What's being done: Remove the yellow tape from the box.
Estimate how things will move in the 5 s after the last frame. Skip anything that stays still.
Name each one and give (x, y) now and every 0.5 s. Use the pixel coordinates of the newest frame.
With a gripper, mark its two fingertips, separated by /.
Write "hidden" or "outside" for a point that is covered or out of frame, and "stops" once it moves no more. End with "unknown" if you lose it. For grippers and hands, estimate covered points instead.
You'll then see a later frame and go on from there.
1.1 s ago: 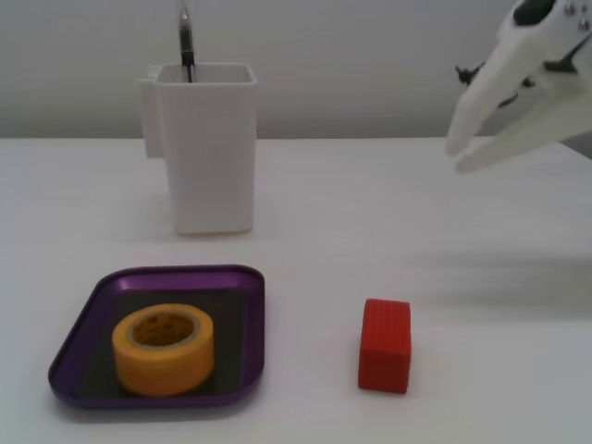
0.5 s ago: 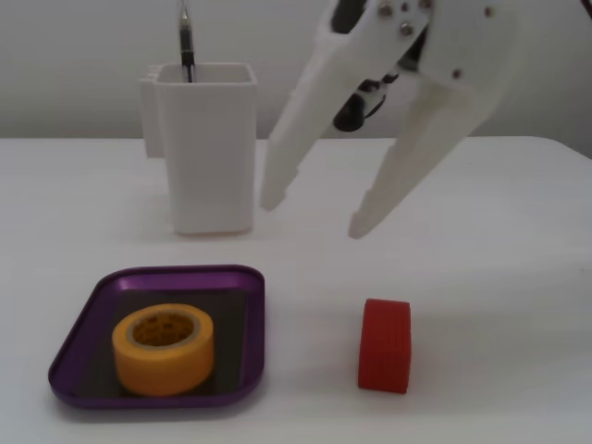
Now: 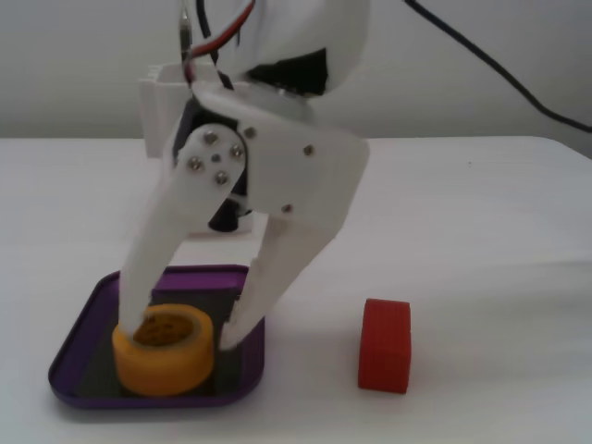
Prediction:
yellow tape roll: (164, 349) (143, 344) (158, 340) (161, 339) (161, 339) (168, 337) (185, 324) (226, 293) (320, 242) (342, 247) (345, 265)
white robot gripper: (128, 332)/(225, 347) (100, 328)/(200, 348) (108, 301)/(211, 322) (123, 299)/(224, 317) (137, 300)/(236, 315) (157, 306)/(249, 318) (190, 313)/(256, 325) (243, 286)/(275, 305) (336, 236)/(364, 256) (344, 226)/(388, 246) (332, 227)/(397, 247)

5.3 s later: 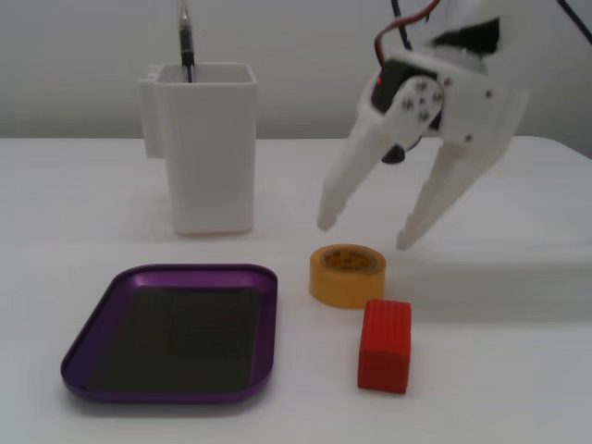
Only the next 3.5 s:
white robot gripper: (325, 228)/(401, 247) (372, 195)/(434, 237) (410, 190)/(458, 237) (440, 215)/(464, 241) (458, 230)/(467, 244) stops

